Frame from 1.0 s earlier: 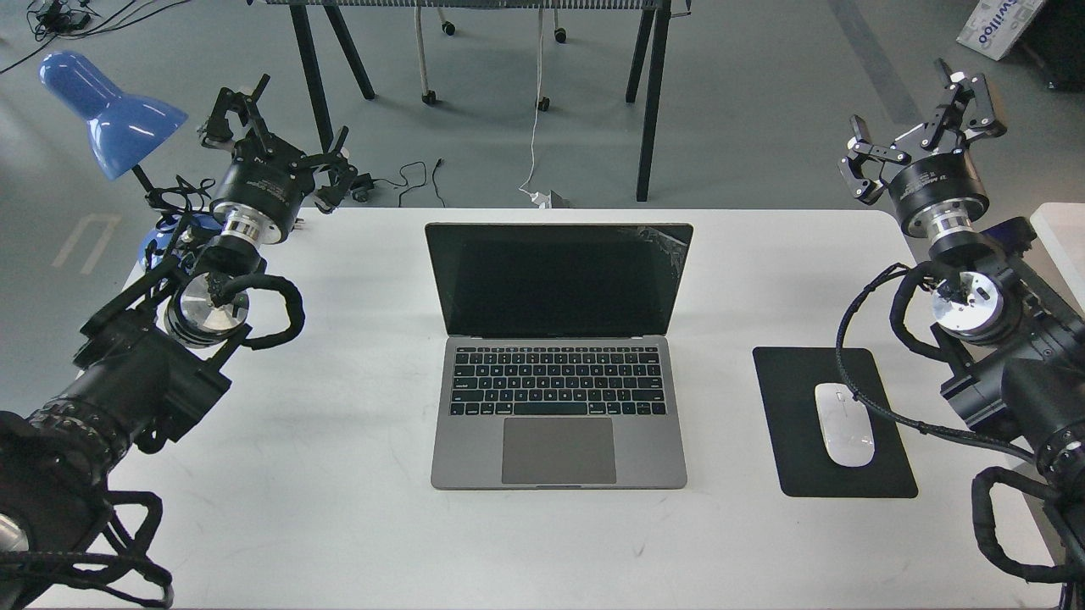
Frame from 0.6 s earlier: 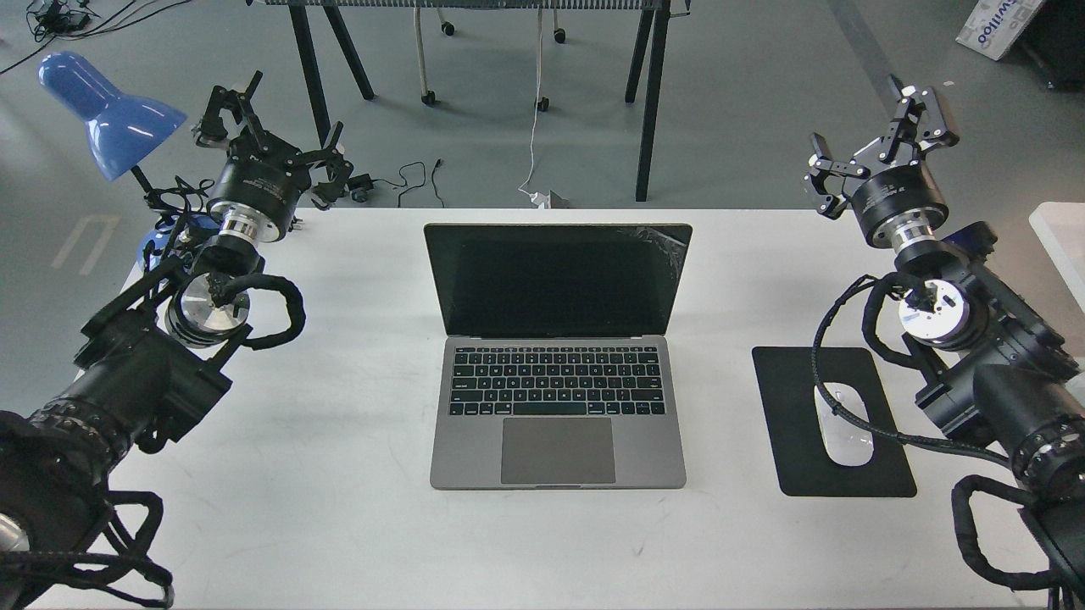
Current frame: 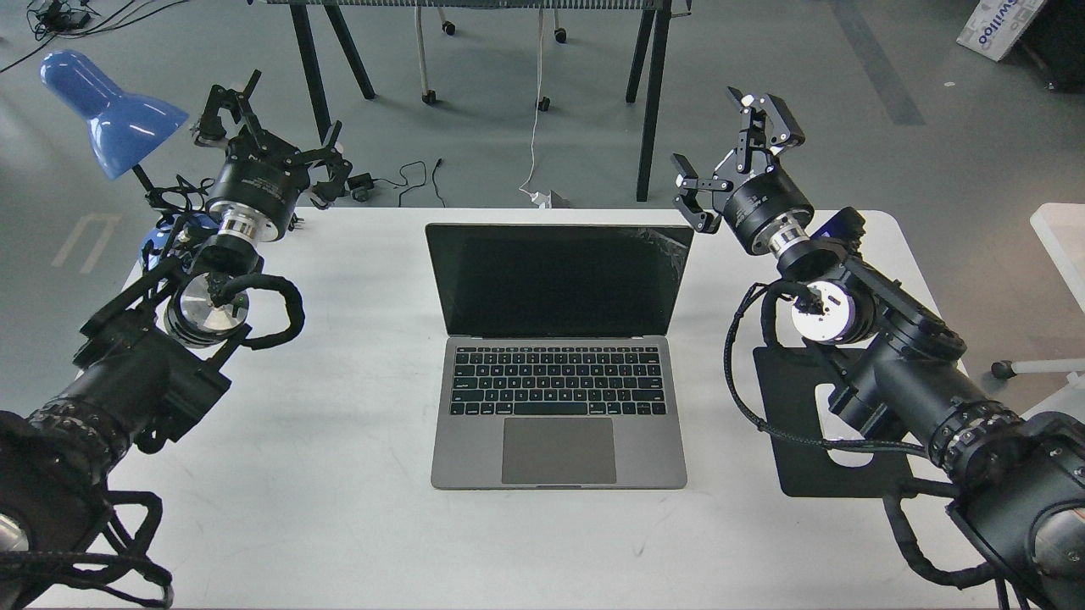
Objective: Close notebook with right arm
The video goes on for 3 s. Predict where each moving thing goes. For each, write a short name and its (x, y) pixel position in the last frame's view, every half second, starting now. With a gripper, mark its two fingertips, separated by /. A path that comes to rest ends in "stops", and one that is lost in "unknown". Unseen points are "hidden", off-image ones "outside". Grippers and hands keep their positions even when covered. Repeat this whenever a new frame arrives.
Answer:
grey laptop: (558, 356) (558, 378) (558, 410) stops
robot's right gripper: (733, 91)/(682, 152) (690, 146)/(648, 209) (652, 240)/(631, 302) (622, 305)/(619, 365) (623, 321)/(625, 379) (654, 236)/(642, 298) (845, 32)/(772, 97)

